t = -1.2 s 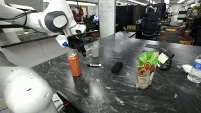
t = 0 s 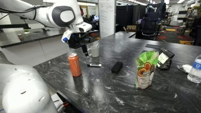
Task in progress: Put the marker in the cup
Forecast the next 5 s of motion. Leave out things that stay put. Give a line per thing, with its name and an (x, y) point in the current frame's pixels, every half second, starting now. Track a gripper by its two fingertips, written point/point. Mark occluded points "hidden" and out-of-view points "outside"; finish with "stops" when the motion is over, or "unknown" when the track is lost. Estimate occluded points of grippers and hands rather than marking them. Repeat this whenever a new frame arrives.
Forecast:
gripper: (88, 55)/(86, 50) (88, 59)/(89, 54) (89, 62)/(91, 56) (88, 64)/(91, 59) (91, 64)/(93, 59) (89, 64)/(92, 59) (89, 62)/(93, 57) (91, 57)/(94, 51) (89, 61)/(92, 56) (87, 63)/(91, 58) (88, 63)/(92, 58)

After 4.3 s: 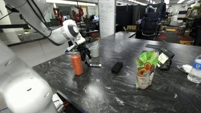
black and white marker: (94, 65) (94, 65) (94, 65) (94, 65) (95, 65) (93, 61) (90, 53) (90, 42) (90, 39) (90, 40) hidden
gripper: (87, 63)/(90, 58) (88, 63)/(92, 58) (89, 64)/(92, 59) (90, 66)/(93, 62) (91, 64)/(92, 63) (90, 62)/(91, 61) (87, 53)/(88, 52) (86, 41)/(87, 40) (87, 34)/(88, 33) (87, 39)/(88, 37) (90, 44)/(91, 43)

